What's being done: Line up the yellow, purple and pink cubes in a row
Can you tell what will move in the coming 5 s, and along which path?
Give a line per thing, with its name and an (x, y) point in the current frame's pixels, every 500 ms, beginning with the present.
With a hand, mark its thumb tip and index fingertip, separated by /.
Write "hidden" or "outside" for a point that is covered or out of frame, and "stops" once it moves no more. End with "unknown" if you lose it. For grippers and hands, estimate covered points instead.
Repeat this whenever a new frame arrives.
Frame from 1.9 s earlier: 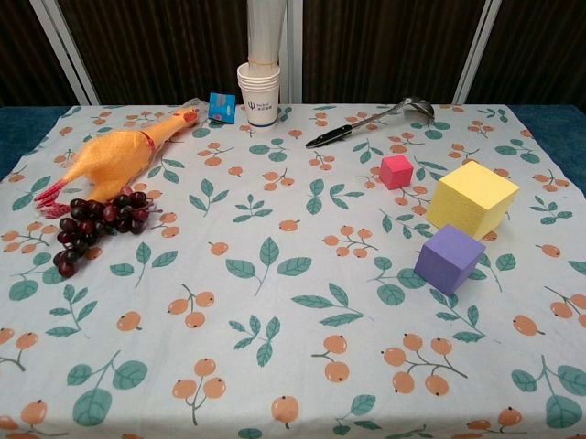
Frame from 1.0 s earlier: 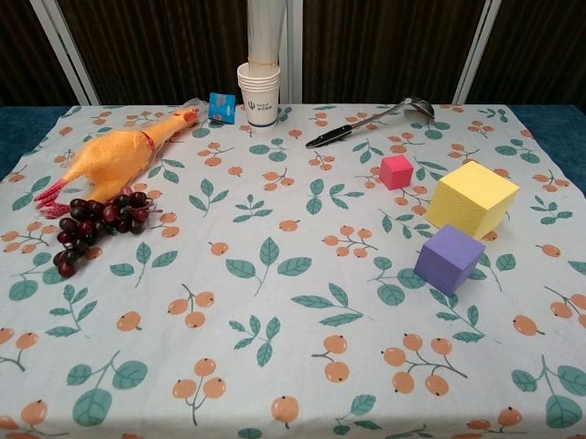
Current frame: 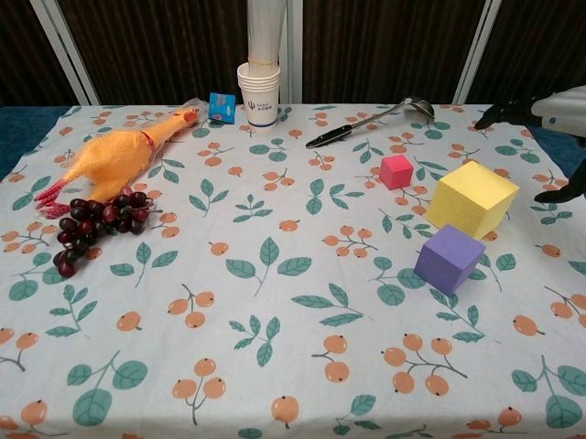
yellow cube: (472, 200) (472, 200) (472, 187) (409, 162) (343, 170) (336, 181) (333, 185) (333, 185) (333, 185) (330, 188) (326, 193)
robot hand: (536, 198)/(476, 127) (503, 211)/(451, 156) (497, 201)/(455, 161) (433, 174)/(395, 131) (365, 179)/(333, 136) (366, 185)/(329, 141) (368, 192)/(329, 145) (370, 193)/(332, 147) (384, 203)/(348, 155) (396, 223)/(359, 172) (399, 242)/(357, 189)

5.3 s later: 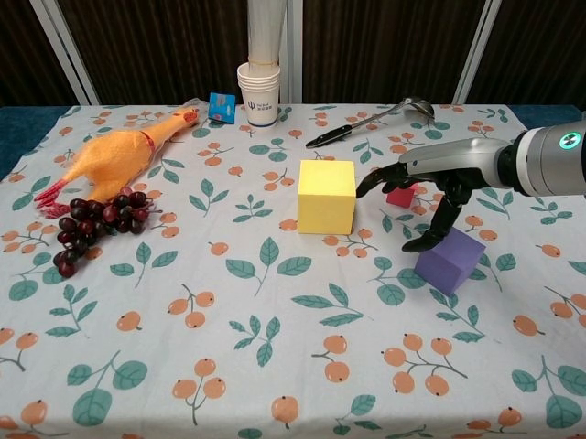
purple cube: (450, 259) (450, 259) (450, 259) (450, 259) (441, 223) (401, 194) (382, 192) (375, 197) (371, 201) stops
robot hand: (403, 249)/(357, 196) (479, 246)/(418, 193) (500, 268)/(437, 218) (481, 271)/(428, 229) (463, 231)/(436, 199) (418, 201)/(402, 170) (396, 199)/(384, 168) (387, 204)/(375, 173) (380, 211)/(368, 174) (414, 191)/(395, 155) (432, 185)/(407, 147)

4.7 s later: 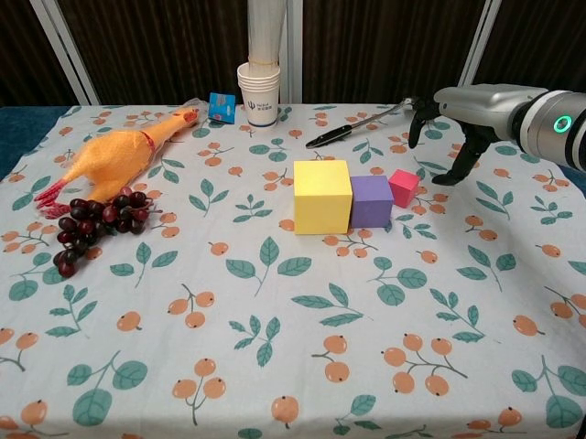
pink cube: (403, 188) (403, 188) (403, 188) (398, 188) (407, 195) (421, 199) (413, 197) (407, 198) (404, 202) stops
robot hand: (433, 180)/(411, 146) (431, 187)/(405, 148) (423, 186)/(392, 155) (409, 192)/(382, 170) (415, 201)/(397, 179) (430, 206)/(417, 183) (421, 205)/(411, 180) (412, 207)/(402, 182) (407, 218)/(393, 185) (445, 207)/(428, 172) (435, 226)/(419, 190)

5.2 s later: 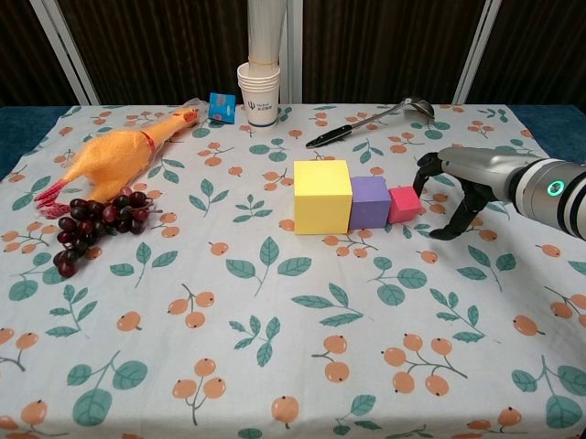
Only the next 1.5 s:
yellow cube: (322, 197) (322, 197) (319, 197) (308, 198)
purple cube: (368, 202) (368, 202) (363, 200) (353, 200)
pink cube: (403, 204) (400, 204) (393, 204) (382, 202)
robot hand: (430, 234)/(416, 197) (439, 236)/(422, 202) (421, 239)/(407, 203) (416, 237)/(400, 203)

